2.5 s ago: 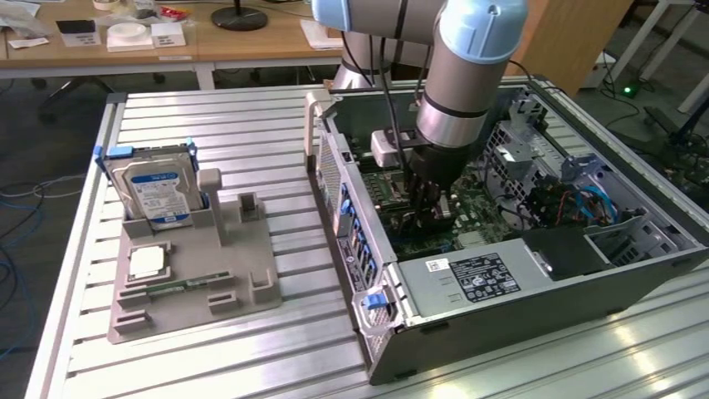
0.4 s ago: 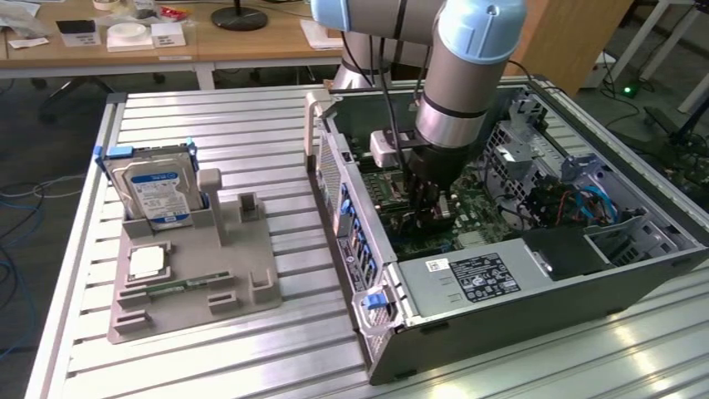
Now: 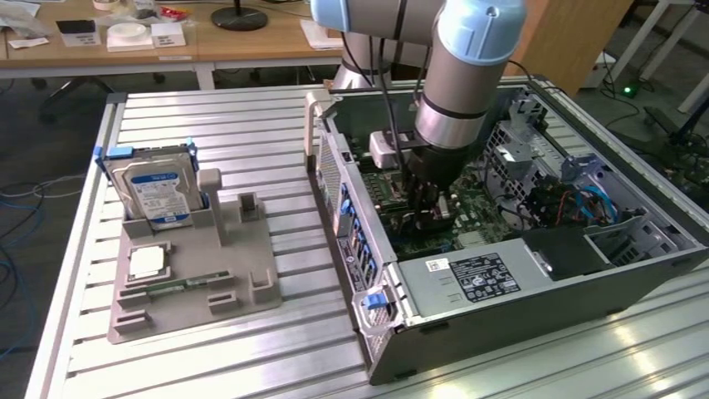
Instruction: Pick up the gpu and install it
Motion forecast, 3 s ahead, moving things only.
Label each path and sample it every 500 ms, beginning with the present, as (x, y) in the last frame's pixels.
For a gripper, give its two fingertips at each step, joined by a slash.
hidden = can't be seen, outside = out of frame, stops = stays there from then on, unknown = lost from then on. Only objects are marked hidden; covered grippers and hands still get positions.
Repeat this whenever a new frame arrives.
gripper: (410, 222)/(415, 235) (411, 219)/(417, 231) (414, 209)/(420, 222) (417, 201)/(423, 213) (417, 200)/(423, 213) (420, 206)/(421, 208) (420, 206)/(420, 207)

